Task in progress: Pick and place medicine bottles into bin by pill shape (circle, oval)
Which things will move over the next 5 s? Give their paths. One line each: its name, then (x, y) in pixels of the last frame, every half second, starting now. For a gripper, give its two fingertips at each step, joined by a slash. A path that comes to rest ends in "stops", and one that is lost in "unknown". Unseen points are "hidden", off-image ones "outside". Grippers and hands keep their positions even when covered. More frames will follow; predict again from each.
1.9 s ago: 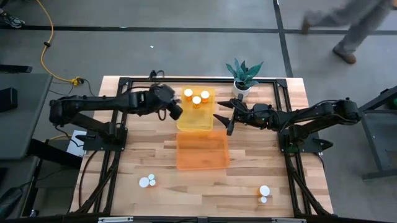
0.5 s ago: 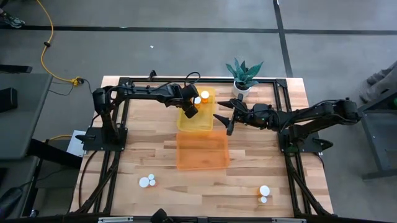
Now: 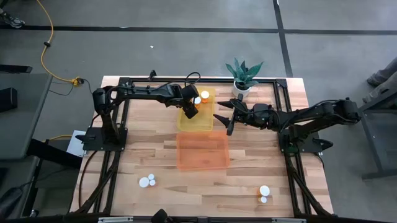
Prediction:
robot's left gripper: (185, 100)/(189, 105) (186, 87)/(191, 94) (175, 104)/(178, 112) (163, 106)/(164, 116) (163, 106)/(164, 116) (169, 122)/(169, 130) (164, 145)/(165, 155) (148, 174)/(148, 183) (142, 173)/(144, 182) (142, 179)/(144, 188) (142, 177)/(143, 188)
robot's right gripper: (213, 114)/(217, 103) (213, 114)/(217, 103) (213, 114)/(217, 103) (213, 114)/(217, 103) (213, 114)/(217, 103) (215, 127)/(218, 118) (217, 143)/(219, 132) stops

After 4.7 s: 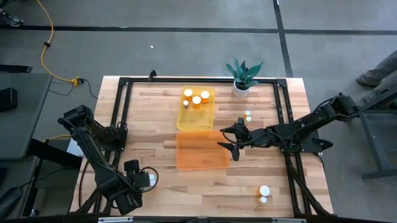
large amber bottle with white cap: (145, 183) hidden hidden hidden hidden hidden hidden (178, 142) (191, 119) (193, 114) (192, 115)
robot's left gripper: (142, 178)/(143, 188) (142, 176)/(144, 189) (142, 177)/(143, 189) (142, 175)/(143, 187) (144, 176)/(145, 186) (142, 177)/(142, 186) (138, 159)/(139, 168) (167, 141)/(168, 150) (188, 111)/(190, 119) stops

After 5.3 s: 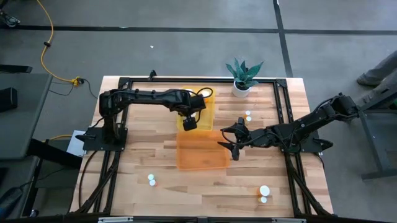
small pill bottle with white cap: (248, 120) (248, 120) (248, 120) hidden (248, 120) (247, 121) hidden hidden (220, 142) hidden hidden
robot's left gripper: (187, 109)/(190, 119) (191, 108)/(195, 120) (171, 124)/(172, 136) stops
robot's right gripper: (218, 142)/(220, 131) (218, 142)/(220, 131) (218, 141)/(221, 129) (237, 120)/(247, 116) (242, 120)/(252, 118) (243, 119)/(253, 116) (245, 119)/(251, 117) (244, 121)/(248, 119) (218, 142)/(220, 139) (214, 143)/(216, 139) (214, 144)/(216, 141)

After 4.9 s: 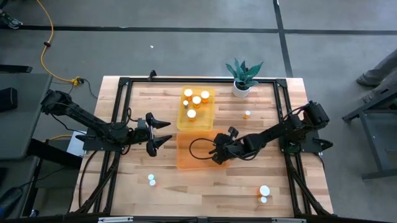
small amber bottle with white cap: (247, 115) (247, 115) (247, 115) (247, 115) (247, 115) (247, 115) (247, 115) (247, 115) (246, 115) (244, 116) (238, 121)
robot's right gripper: (214, 144)/(216, 141) (213, 145)/(216, 140) (215, 139)/(219, 131) (239, 129)/(246, 124) (226, 128)/(232, 122) (226, 128)/(230, 121) (238, 118)/(244, 113) (245, 113)/(251, 110) (242, 113)/(249, 110) (243, 115)/(249, 112) (240, 117)/(247, 114)

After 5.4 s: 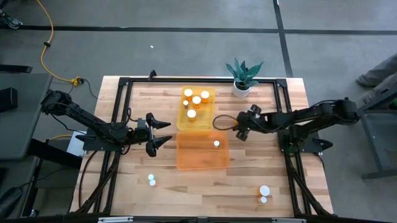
small amber bottle with white cap: (238, 124) (236, 123) hidden hidden hidden hidden (218, 152) stops
robot's right gripper: (237, 124)/(241, 117) (243, 127)/(243, 119) (244, 125)/(243, 118) (244, 124)/(243, 119) (251, 123)/(251, 120) (227, 134)/(227, 130) (215, 154)/(214, 149) (221, 157)/(220, 152) (222, 153)/(220, 145) (224, 138)/(225, 128) (226, 130)/(228, 120)

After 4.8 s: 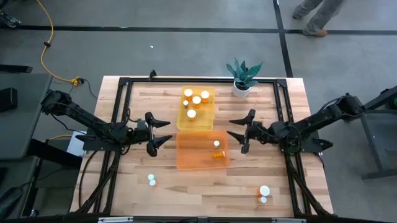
small teal bottle with white cap: (151, 177) (151, 177) (151, 177) (151, 177) hidden (151, 177) (151, 177) (151, 177) (151, 176) hidden (163, 159)
robot's left gripper: (170, 124)/(172, 136) (170, 124)/(172, 136) (174, 145)/(172, 159) (156, 166)/(149, 178) (153, 170)/(145, 180) (156, 172)/(147, 180) (154, 173)/(148, 179) (154, 172)/(149, 177) (154, 174)/(149, 178) (153, 174)/(150, 177) (156, 161)/(153, 164)

